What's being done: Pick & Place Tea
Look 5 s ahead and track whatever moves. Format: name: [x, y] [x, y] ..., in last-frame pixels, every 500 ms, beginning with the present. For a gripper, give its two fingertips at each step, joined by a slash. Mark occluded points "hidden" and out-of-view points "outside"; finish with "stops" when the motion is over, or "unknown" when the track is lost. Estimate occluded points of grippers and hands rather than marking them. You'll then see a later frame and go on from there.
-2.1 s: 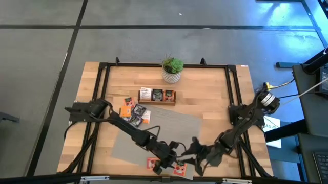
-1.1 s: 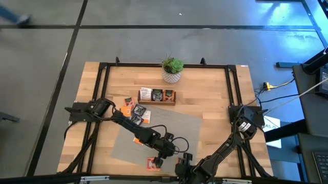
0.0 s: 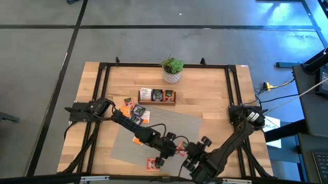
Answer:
robot's right gripper: [188, 151]/[192, 146] [196, 144]/[199, 139] [186, 147]/[188, 144] [187, 147]/[190, 144] [187, 150]/[189, 149] [188, 151]/[190, 150] [188, 152]/[190, 151] [189, 152]/[192, 150] [187, 152]/[189, 151] [187, 150]/[188, 150] [187, 149]/[187, 149]

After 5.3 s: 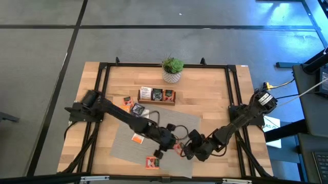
red tea packet: [179, 148] [175, 112] [169, 97] [167, 97] [166, 97] [166, 97] stops
robot's left gripper: [176, 145]/[174, 149] [156, 127]/[155, 132] [146, 120]/[145, 125] [146, 120]/[145, 124] [147, 118]/[146, 122] [147, 118]/[146, 123] [143, 135]/[141, 139] [143, 152]/[141, 156] [147, 162]/[145, 167] stops
robot's right gripper: [185, 148]/[185, 148] [181, 110]/[181, 110] [173, 93]/[173, 93] [171, 97]/[171, 97] [171, 96]/[171, 95] [167, 95]/[168, 91] [161, 122]/[161, 118] [158, 158]/[157, 154] [159, 159]/[159, 156] [159, 166]/[161, 164] [159, 170]/[161, 168]

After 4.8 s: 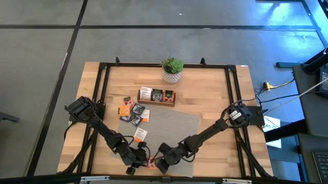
red tea packet: [153, 163] [153, 163] [153, 162] [154, 160] [154, 159] [155, 159] [159, 147] [173, 106] [170, 101] [168, 96] [169, 95]
robot's left gripper: [148, 161]/[146, 165] [148, 160]/[146, 165] [149, 159]/[147, 164] [149, 157]/[148, 162] [150, 156]/[149, 161] [150, 156]/[149, 161] [148, 154]/[147, 159] [143, 135]/[142, 140] [142, 125]/[142, 130] [143, 123]/[143, 128] [144, 121]/[144, 125]
robot's right gripper: [158, 167]/[160, 165] [158, 168]/[160, 165] [156, 165]/[161, 161] [156, 163]/[160, 160] [159, 159]/[161, 158] [159, 158]/[160, 158] [163, 152]/[163, 152] [175, 103]/[175, 103] [177, 92]/[177, 92] [175, 96]/[175, 96] [174, 90]/[174, 90]

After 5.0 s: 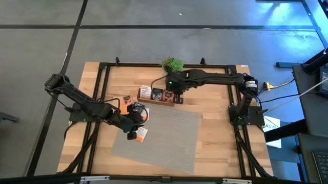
robot's left gripper: [144, 121]/[144, 125] [143, 120]/[143, 124] [143, 120]/[143, 124] [143, 120]/[143, 124] [138, 123]/[138, 127] [137, 134]/[137, 139] [137, 137]/[137, 141] [138, 137]/[137, 142] [139, 137]/[138, 141] [143, 136]/[142, 140] [143, 136]/[143, 140]
robot's right gripper: [174, 90]/[174, 90] [173, 94]/[173, 94] [172, 95]/[172, 94] [173, 94]/[173, 92] [157, 104]/[157, 102] [148, 121]/[148, 118] [145, 126]/[147, 121] [146, 130]/[149, 127] [148, 131]/[150, 129] [149, 132]/[152, 130] [152, 133]/[153, 132]

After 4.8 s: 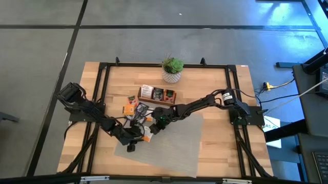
white and orange tea packet: [147, 134] [147, 134] [148, 132] [149, 118] [152, 96] [147, 91] [146, 91] [145, 93] stops
orange tea packet: [129, 110] [129, 110] [128, 111] [127, 111] [126, 116] stops
red tea packet: [133, 101] [133, 101] [131, 102] [130, 102] [129, 106] stops
robot's left gripper: [143, 136]/[143, 140] [143, 136]/[143, 140] [141, 140]/[141, 144] [134, 136]/[134, 140] [135, 141]/[136, 145] [138, 142]/[137, 145] [137, 137]/[136, 141] [137, 135]/[136, 139] [137, 134]/[136, 139] [137, 134]/[136, 138] [138, 129]/[138, 133]
robot's right gripper: [151, 134]/[153, 132] [153, 132]/[153, 132] [154, 130]/[154, 129] [153, 114]/[153, 114] [152, 95]/[152, 95] [150, 89]/[150, 89] [149, 90]/[149, 90] [150, 93]/[150, 93] [150, 94]/[150, 93] [148, 95]/[149, 91] [148, 111]/[148, 106]

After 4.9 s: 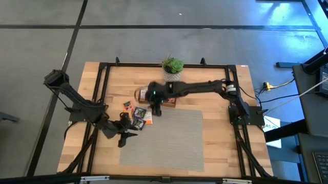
red tea packet: [170, 98] [170, 97] [170, 97] [170, 97] [170, 97] [170, 96] [170, 93] [170, 90] stops
red tea packet: [170, 97] [170, 97] [170, 97] [170, 97] [170, 97] [170, 96] [170, 93] [170, 90] stops
grey placemat: [162, 137] [163, 137] [163, 137] [163, 137] [163, 137] [164, 136] [166, 134] [167, 131] stops
robot's left gripper: [138, 131]/[138, 135] [135, 125]/[136, 129] [135, 124]/[135, 128] [135, 124]/[136, 128] [135, 124]/[136, 128] [135, 125]/[136, 128] [137, 126]/[137, 129] [138, 126]/[139, 130] [139, 124]/[140, 127] stops
robot's right gripper: [148, 107]/[148, 102] [145, 123]/[145, 118] [146, 125]/[145, 120] [146, 125]/[144, 121] [145, 125]/[142, 122] [146, 125]/[143, 122] [148, 122]/[145, 120] [148, 123]/[145, 121] [148, 124]/[145, 121] [147, 122]/[146, 121] [147, 120]/[147, 120]

